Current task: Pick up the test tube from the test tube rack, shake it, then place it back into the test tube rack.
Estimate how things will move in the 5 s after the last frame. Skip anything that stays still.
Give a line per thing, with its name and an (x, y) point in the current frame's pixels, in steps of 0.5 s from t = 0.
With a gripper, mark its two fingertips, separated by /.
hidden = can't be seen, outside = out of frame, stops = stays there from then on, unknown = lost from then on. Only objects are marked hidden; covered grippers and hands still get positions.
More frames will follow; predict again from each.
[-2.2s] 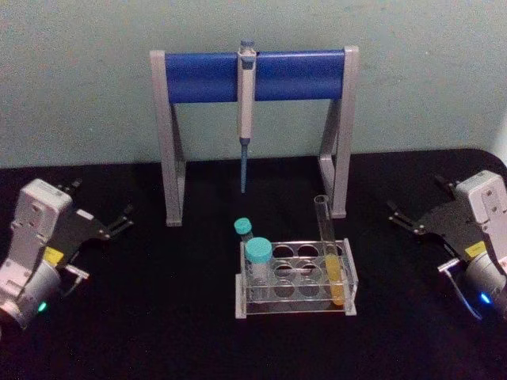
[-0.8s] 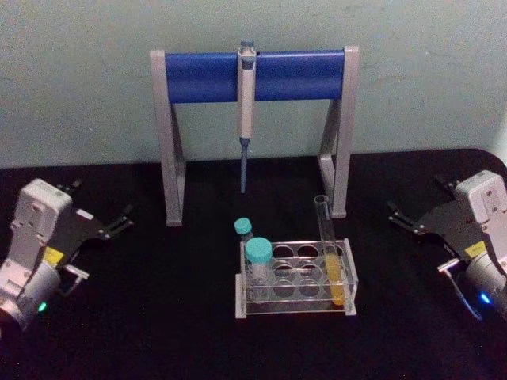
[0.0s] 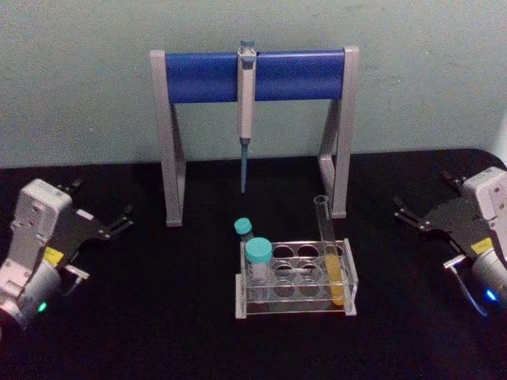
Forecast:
robot's right gripper: (399, 198)/(444, 173) (397, 197)/(442, 169) (374, 212)/(415, 177) (330, 228)/(364, 190) (313, 235)/(345, 199) (310, 234)/(342, 200) (310, 235)/(341, 201) (311, 233)/(340, 201) (317, 225)/(334, 207) (323, 220)/(331, 212) (323, 220)/(331, 212)

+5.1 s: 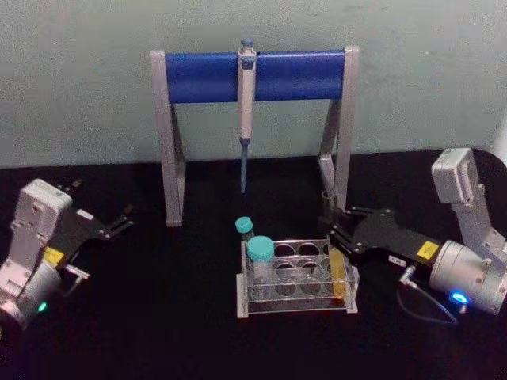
glass test tube with orange liquid: (334, 245) (336, 223) (332, 182) (322, 160) (318, 165) (311, 196) (330, 184) (326, 185) (308, 194) (340, 206) (337, 187)
robot's right gripper: (324, 217)/(332, 209) (328, 195)/(336, 187) (326, 151)/(335, 143) (318, 132)/(326, 124) (313, 136)/(321, 128) (307, 167)/(314, 158) (336, 164)/(343, 154) (318, 146)/(326, 137) (305, 166)/(312, 157) (338, 184)/(345, 174) (337, 157)/(344, 148)

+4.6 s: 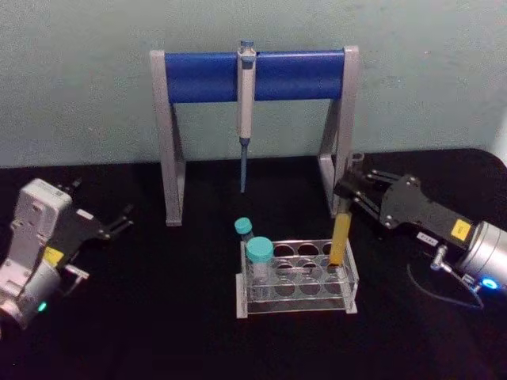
glass test tube with orange liquid: (346, 209) (335, 182) (312, 199) (341, 218) (334, 184) (311, 203) (323, 204) (331, 206) (333, 210) (330, 215) (332, 214)
robot's right gripper: (342, 180)/(349, 170) (332, 154)/(339, 146) (312, 169)/(318, 159) (338, 191)/(344, 181) (333, 155)/(340, 146) (310, 176)/(317, 166) (334, 185)/(340, 175) (327, 178)/(334, 168) (328, 183)/(335, 173) (325, 189)/(332, 180) (325, 189)/(332, 179)

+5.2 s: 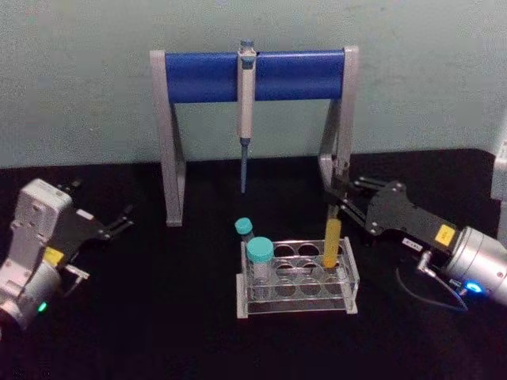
glass test tube with orange liquid: (335, 213) (340, 221) (341, 229) (340, 238) (338, 245) (337, 249) (334, 250) stops
robot's right gripper: (331, 188)/(337, 178) (334, 194)/(341, 185) (336, 202)/(342, 194) (335, 211)/(341, 202) (332, 219)/(339, 211) (329, 224)/(336, 216) (329, 224)/(336, 216) (329, 225)/(336, 215) (321, 232)/(341, 207) (318, 238)/(346, 202) (326, 208)/(359, 170)

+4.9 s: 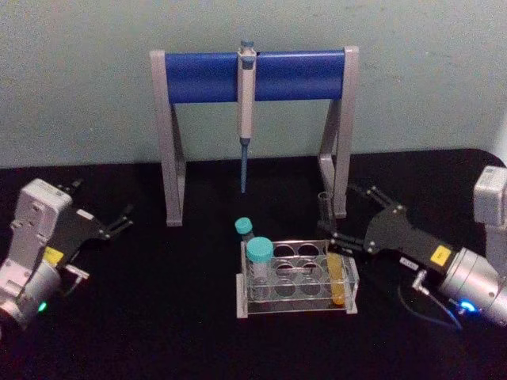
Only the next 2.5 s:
robot's right gripper: (321, 222)/(352, 185) (381, 149)/(431, 123) (396, 206)/(444, 194) (392, 213)/(439, 202) stops

